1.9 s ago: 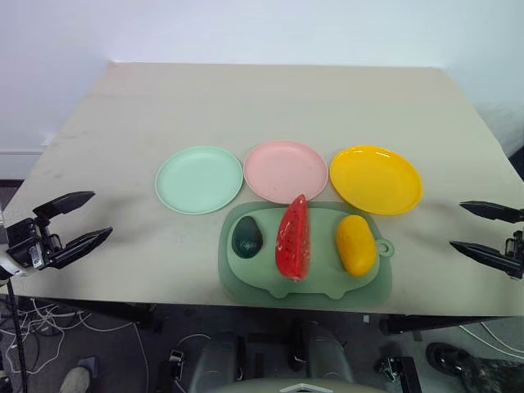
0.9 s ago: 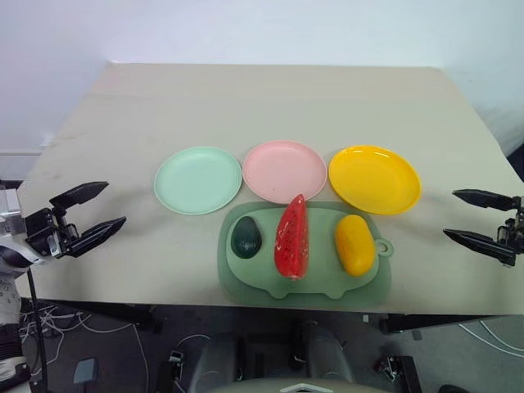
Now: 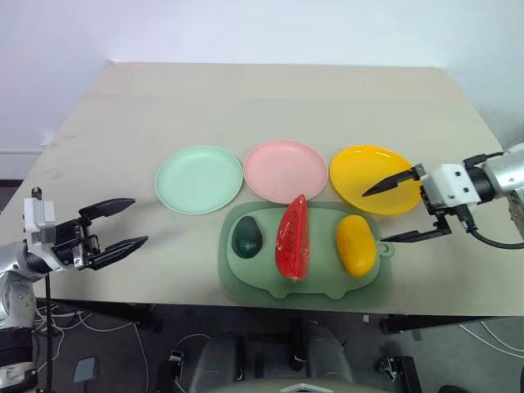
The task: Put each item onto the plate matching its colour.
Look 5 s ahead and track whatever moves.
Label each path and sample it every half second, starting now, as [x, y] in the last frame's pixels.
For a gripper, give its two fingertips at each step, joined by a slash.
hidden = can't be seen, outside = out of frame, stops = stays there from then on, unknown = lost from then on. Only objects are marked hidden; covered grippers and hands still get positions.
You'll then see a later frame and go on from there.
yellow mango: [355, 245] [355, 245] [351, 244] [341, 243] [338, 177] [361, 166] [382, 178] [384, 178] [384, 178] hidden [384, 178]
left gripper: [136, 200]/[148, 237] [144, 204]/[158, 240] [154, 209]/[168, 246] [158, 209]/[172, 246] [161, 208]/[175, 245] [162, 205]/[175, 243] [161, 207]/[174, 244] [159, 205]/[173, 242] [159, 205]/[173, 242] [158, 208]/[172, 245] [157, 209]/[172, 246]
right gripper: [362, 196]/[379, 240] [348, 219]/[383, 248] [331, 236]/[368, 256] [321, 234]/[357, 260] [324, 162]/[337, 196] [359, 151]/[355, 182] [377, 162]/[374, 191] [332, 158]/[346, 193] [285, 192]/[316, 225] [266, 226]/[301, 251] [264, 234]/[296, 258]

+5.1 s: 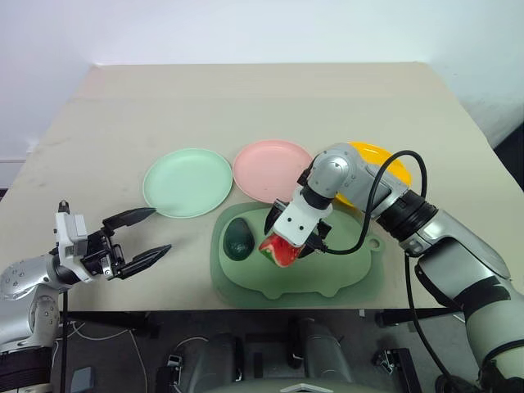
red watermelon slice: [287, 239] [284, 227] [270, 172] [285, 167] [277, 170] [274, 170] [277, 169] [280, 169] stops
left gripper: [156, 210]/[172, 246] [156, 208]/[173, 244] [160, 207]/[175, 243] [159, 209]/[175, 244] [158, 210]/[173, 246] [164, 211]/[176, 248] [205, 202]/[207, 245] [237, 204]/[229, 246] [252, 220]/[237, 260] [257, 224]/[242, 263] [257, 226]/[243, 265]
right gripper: [264, 234]/[295, 259] [266, 223]/[286, 250] [259, 162]/[261, 199] [280, 152]/[280, 180] [296, 111]/[294, 147] [350, 135]/[346, 174] [370, 167]/[361, 202] [366, 197]/[361, 235] [361, 207]/[358, 248] [359, 205]/[354, 245] [356, 204]/[351, 243]

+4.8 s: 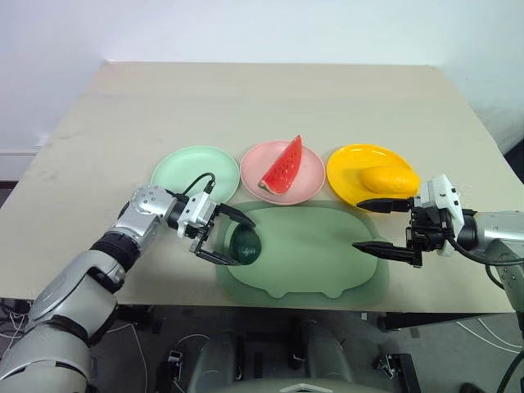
dark green avocado: [245, 244] [249, 247] [254, 251] [259, 253] [276, 255] [283, 255] [280, 253] [278, 255] [278, 254] [279, 254] [277, 246]
left gripper: [255, 225]/[242, 264] [260, 228]/[246, 267] [264, 230]/[251, 269] [268, 231]/[256, 269] [262, 229]/[254, 260] [266, 220]/[259, 253] [281, 216]/[271, 256] [291, 230]/[278, 269] [294, 236]/[282, 274] [297, 241]/[285, 276] [294, 234]/[285, 266]
right gripper: [356, 205]/[351, 244] [356, 203]/[351, 242] [356, 202]/[350, 240] [355, 201]/[348, 239] [351, 203]/[345, 240] [349, 204]/[344, 241] [351, 209]/[346, 246] [361, 220]/[356, 260] stops

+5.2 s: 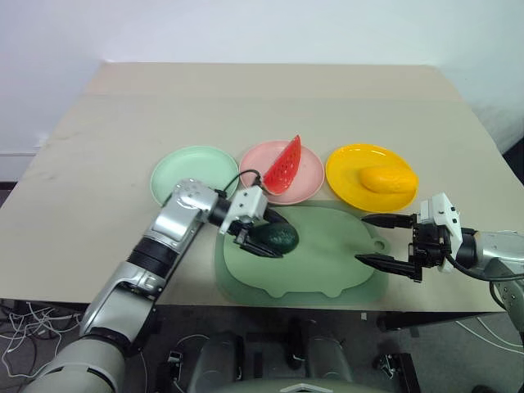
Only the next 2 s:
dark green avocado: [274, 237] [199, 156] [187, 173] stops
left gripper: [291, 225]/[283, 256] [208, 142]/[218, 165] [199, 161]/[210, 183] [145, 161]/[163, 192] [91, 190]/[116, 220]
right gripper: [360, 219]/[355, 256] [352, 214]/[346, 251] [351, 213]/[346, 250] [362, 212]/[354, 248] [377, 209]/[368, 243]

